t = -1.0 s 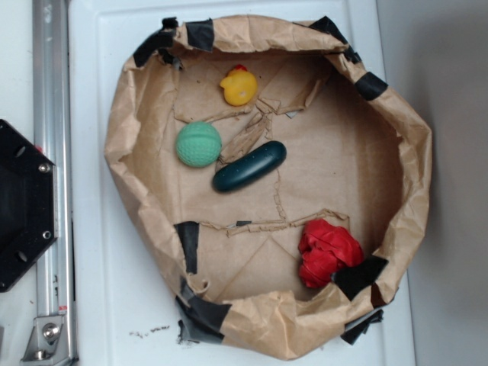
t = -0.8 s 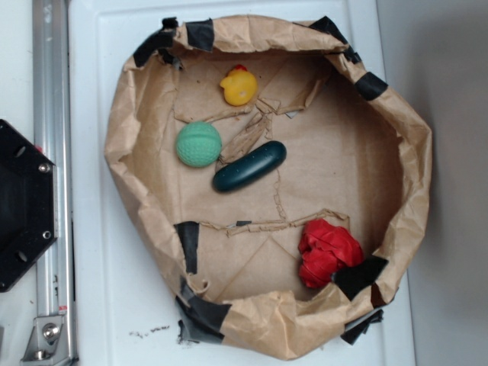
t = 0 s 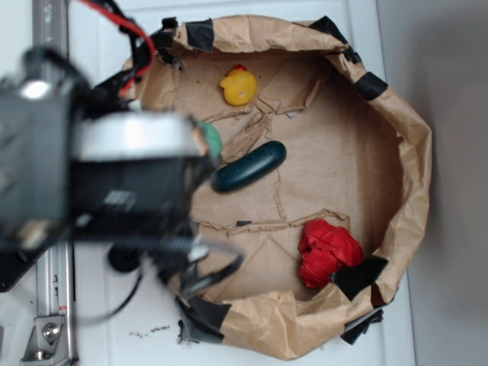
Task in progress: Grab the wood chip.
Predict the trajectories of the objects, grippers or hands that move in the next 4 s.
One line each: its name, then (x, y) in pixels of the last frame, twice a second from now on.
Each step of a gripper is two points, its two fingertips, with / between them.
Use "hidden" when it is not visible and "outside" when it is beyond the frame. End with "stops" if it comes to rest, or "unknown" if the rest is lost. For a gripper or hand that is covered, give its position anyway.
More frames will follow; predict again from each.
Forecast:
dark green toy cucumber: (249, 166) (249, 166) (249, 166) (232, 173) (225, 179) (221, 185) (216, 191) (211, 192) (203, 184)
black robot gripper: (141, 156)/(149, 229) (195, 99)/(214, 162) (248, 103)/(274, 156) (235, 107)/(262, 153) (232, 115)/(256, 156) (231, 124)/(251, 159) (233, 133)/(248, 160) (234, 140)/(243, 156) (226, 137)/(230, 153)

